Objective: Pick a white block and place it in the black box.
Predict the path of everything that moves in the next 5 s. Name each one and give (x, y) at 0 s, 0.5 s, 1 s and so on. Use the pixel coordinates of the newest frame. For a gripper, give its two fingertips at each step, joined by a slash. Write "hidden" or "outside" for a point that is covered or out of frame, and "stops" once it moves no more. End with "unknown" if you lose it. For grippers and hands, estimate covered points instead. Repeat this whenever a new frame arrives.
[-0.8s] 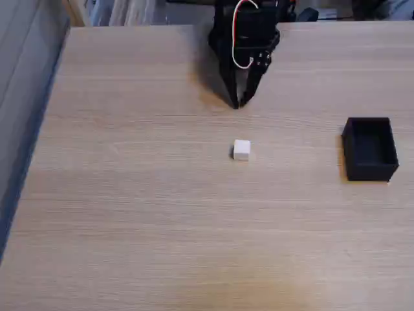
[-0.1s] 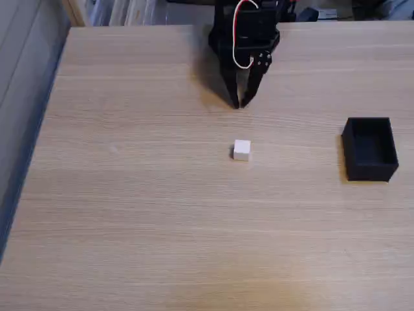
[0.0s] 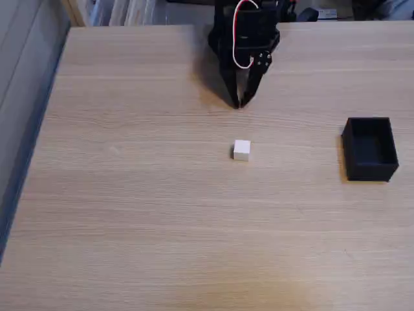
white block: (242, 150) (242, 150) (242, 150) (242, 150) (242, 150) (242, 150) (242, 150) (241, 149) (254, 135) (304, 110) (366, 104)
gripper: (240, 106)/(241, 106) (241, 106)/(241, 106) (239, 106)/(239, 106) (249, 105)/(250, 105) (241, 129)/(263, 130) (230, 142)/(255, 145) (233, 160)/(263, 162) (232, 150)/(244, 151) (240, 144)/(251, 144) (292, 113)/(301, 109) (363, 114)/(370, 108)

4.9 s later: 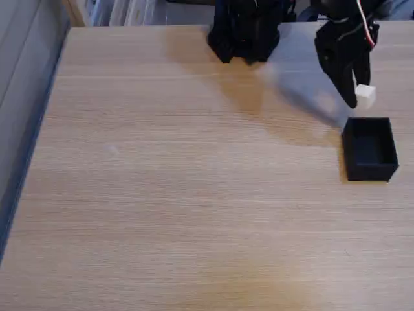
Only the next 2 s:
white block: (365, 97) (373, 134) (378, 157) stops
gripper: (356, 108)/(362, 101) (374, 141)/(383, 133) (350, 141)/(357, 137) (267, 117)/(267, 117) (243, 107)/(243, 107)

